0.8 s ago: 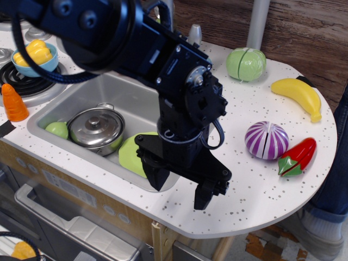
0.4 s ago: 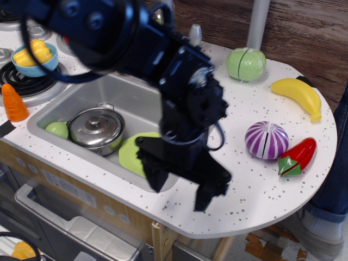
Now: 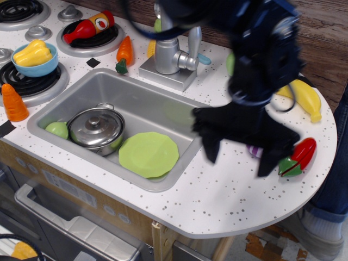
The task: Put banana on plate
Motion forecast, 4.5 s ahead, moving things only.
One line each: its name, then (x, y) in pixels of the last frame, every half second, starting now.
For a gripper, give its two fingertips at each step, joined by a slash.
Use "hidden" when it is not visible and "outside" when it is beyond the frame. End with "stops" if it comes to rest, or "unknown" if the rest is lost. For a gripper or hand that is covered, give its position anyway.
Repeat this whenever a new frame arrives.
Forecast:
yellow toy banana: (301, 95) (301, 95) (301, 95) (295, 92) (284, 87) (274, 82) (244, 84) (189, 99) (160, 131) (150, 152)
black robot gripper: (212, 162)/(263, 176) (248, 132)/(293, 142) (284, 102)/(322, 108) (290, 89)/(324, 94) (276, 88)/(307, 93) (262, 88)/(290, 92) (230, 91)/(256, 97) (176, 106)/(202, 112) (151, 136)/(172, 144) (140, 154)/(160, 164)

